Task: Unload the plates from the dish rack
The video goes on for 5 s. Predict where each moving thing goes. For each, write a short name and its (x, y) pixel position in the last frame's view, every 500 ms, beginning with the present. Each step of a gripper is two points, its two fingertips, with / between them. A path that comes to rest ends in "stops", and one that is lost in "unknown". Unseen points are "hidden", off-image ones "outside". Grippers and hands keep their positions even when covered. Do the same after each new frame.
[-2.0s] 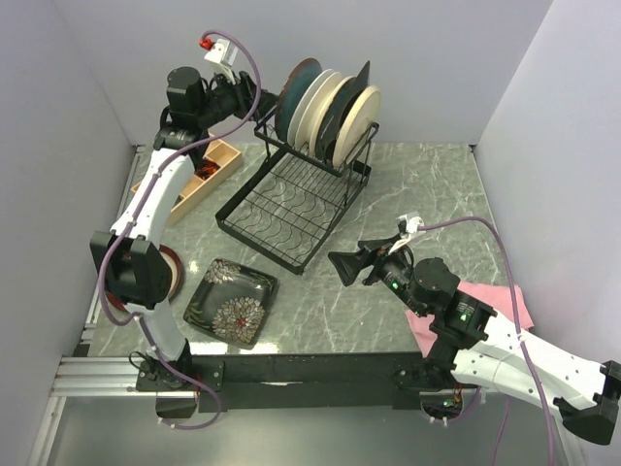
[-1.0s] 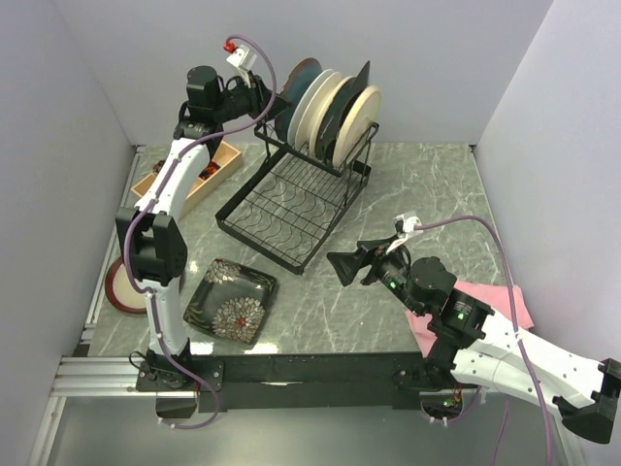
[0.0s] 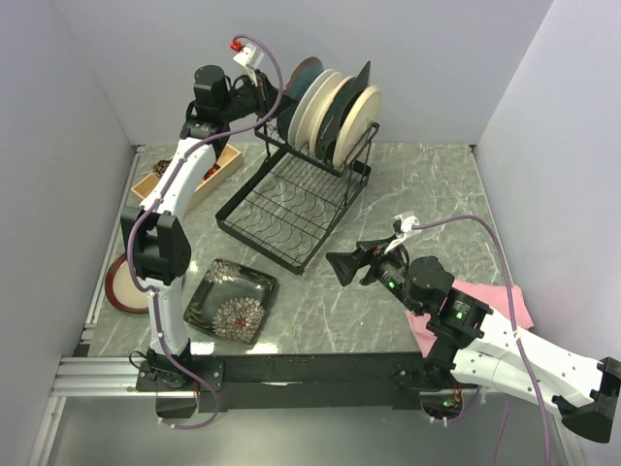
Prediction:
teal round plate: (301, 100) (301, 99) (300, 99) (299, 99) (297, 98) (294, 97) (291, 94) (279, 91) (259, 92) (264, 160) (264, 225)
robot's left gripper: (296, 101)/(297, 102) (297, 98)/(298, 99) (297, 97)/(298, 98) (298, 92)/(299, 93) (296, 86)/(297, 87) (294, 85)/(295, 86) (291, 79)/(292, 80) (284, 66)/(286, 67) (261, 77)/(263, 78) (272, 148)/(275, 149) (273, 228)/(276, 230)
robot's right gripper: (328, 253)/(357, 243) (329, 253)/(357, 242) (329, 253)/(357, 242) (329, 253)/(357, 242) (329, 253)/(357, 242) (329, 253)/(357, 242) (329, 253)/(357, 242) (329, 253)/(357, 242) (329, 253)/(357, 242) (343, 246)/(368, 235) (390, 235)/(413, 227)

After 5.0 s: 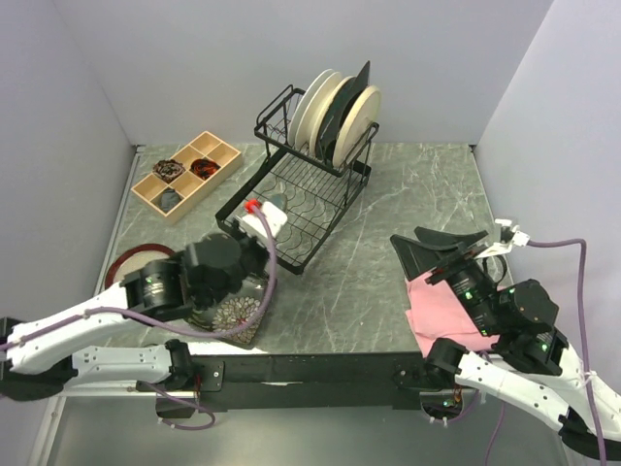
teal round plate: (264, 230) (313, 289) (342, 315) (354, 312) (353, 304) stops
robot's left gripper: (276, 231)/(279, 233) (340, 300)/(342, 302) (371, 334)/(372, 336) (377, 329)/(378, 331) (376, 326)/(378, 334) (365, 323)/(371, 339) (365, 322)/(380, 356) (344, 265)/(366, 293) (253, 132)/(279, 139) (274, 104)/(288, 111) (293, 110)/(304, 117)
robot's right gripper: (392, 234)/(415, 227) (425, 229)/(448, 228) (444, 232)/(465, 232) (449, 234)/(469, 233) (447, 235)/(468, 234) (437, 238)/(460, 236) (428, 238)/(452, 236) (386, 239)/(418, 237) (344, 262)/(373, 251) (349, 263)/(375, 250) (351, 263)/(376, 250)

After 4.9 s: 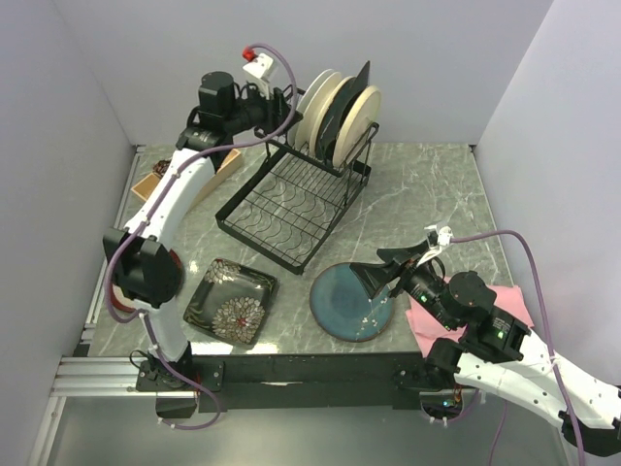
robot's left gripper: (291, 109)/(303, 116) (294, 109)/(306, 118) (288, 98)/(304, 110) (289, 97)/(303, 108) (296, 109)/(305, 116) (303, 110)/(307, 113) (308, 115)/(308, 115) (309, 113)/(309, 113) (309, 110)/(309, 110) stops

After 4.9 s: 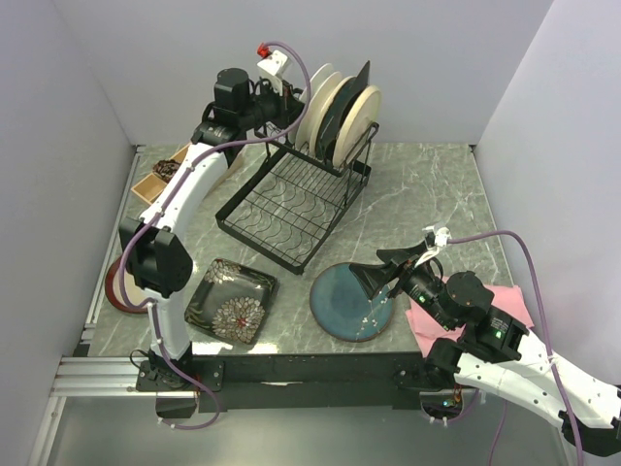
white fluted plate: (311, 102) (311, 103) (307, 103) (307, 103) (310, 104) (310, 103) (310, 102) (310, 97) (310, 91) (307, 83) (300, 82)
robot's left gripper: (307, 106)/(307, 106) (306, 106)/(306, 106) (304, 98)/(304, 98) (304, 97)/(304, 97) (309, 94)/(309, 94) (310, 91)/(310, 91) (308, 90)/(308, 90) (308, 83)/(308, 83) (308, 77)/(308, 77) (304, 74)/(304, 74) (297, 70)/(297, 70)

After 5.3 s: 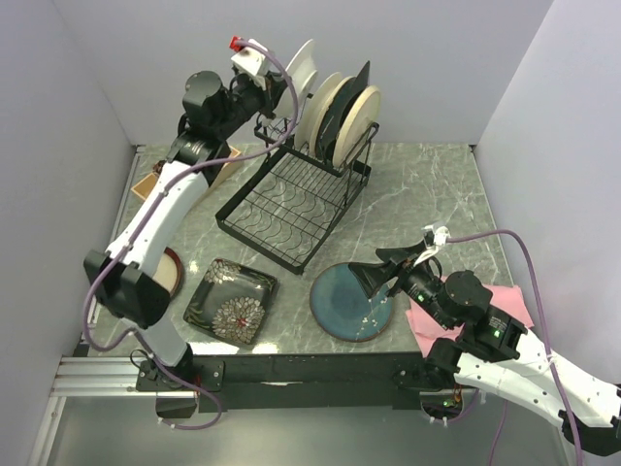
white fluted plate: (296, 81) (287, 121) (286, 197) (298, 248) (315, 263) (322, 266) (326, 264) (333, 264) (343, 261) (365, 250) (391, 231)
robot's left gripper: (290, 77)/(290, 77) (284, 125)/(284, 125) (299, 221)/(299, 221) (315, 264)/(315, 264) (335, 284)/(335, 284) (344, 289)/(344, 289) (349, 300)/(349, 300) (351, 296)/(355, 305) (353, 293)/(363, 314) (355, 293)/(371, 332) (311, 249)/(338, 277)
robot's right gripper: (349, 263)/(375, 250) (357, 260)/(381, 253) (380, 254)/(400, 259) (376, 250)/(391, 262) (341, 252)/(360, 263) (338, 266)/(350, 274) (346, 274)/(350, 277) (352, 270)/(355, 273) (359, 267)/(362, 269) (376, 263)/(380, 266) (417, 245)/(421, 249)

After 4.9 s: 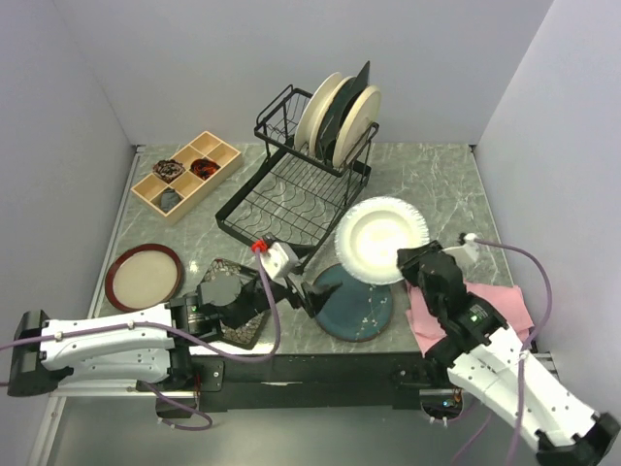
white fluted plate: (382, 241) (414, 205) (441, 175) (442, 168) (443, 162) stops
robot's left gripper: (317, 249)/(342, 281) (291, 262)/(319, 284) (280, 258)/(308, 279) (271, 257)/(298, 275) (267, 255)/(295, 273) (265, 254)/(293, 272) (263, 253)/(292, 270) (270, 244)/(300, 262) (266, 152)/(294, 160) (285, 107)/(300, 116) (297, 120)/(308, 128)
robot's right gripper: (401, 249)/(405, 253) (446, 233)/(449, 239) (451, 183)/(451, 189) (454, 165)/(455, 171) (452, 173)/(452, 179) (452, 164)/(455, 183) (453, 165)/(457, 186) (398, 173)/(417, 195) (389, 222)/(410, 224) (386, 228)/(405, 227) (387, 227)/(406, 227)

